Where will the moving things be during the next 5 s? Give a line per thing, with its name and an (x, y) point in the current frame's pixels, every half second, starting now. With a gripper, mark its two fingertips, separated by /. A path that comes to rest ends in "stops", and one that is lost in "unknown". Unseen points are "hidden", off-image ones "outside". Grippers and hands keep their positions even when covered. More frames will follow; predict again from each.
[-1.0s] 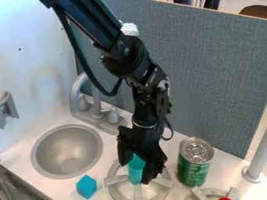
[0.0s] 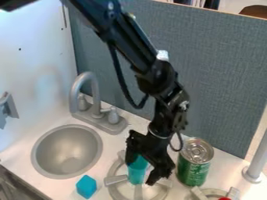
teal plastic cup: (137, 170) (137, 170) (137, 169) (137, 168) (134, 168) (135, 174) (150, 198) (155, 198) (157, 198) hidden hidden
black robot gripper: (129, 164)/(149, 184) (133, 165)/(153, 184) (136, 167)/(153, 182) (140, 170)/(146, 177) (138, 174)/(142, 178) (135, 176)/(140, 181) outside outside outside outside (153, 189)/(182, 198)

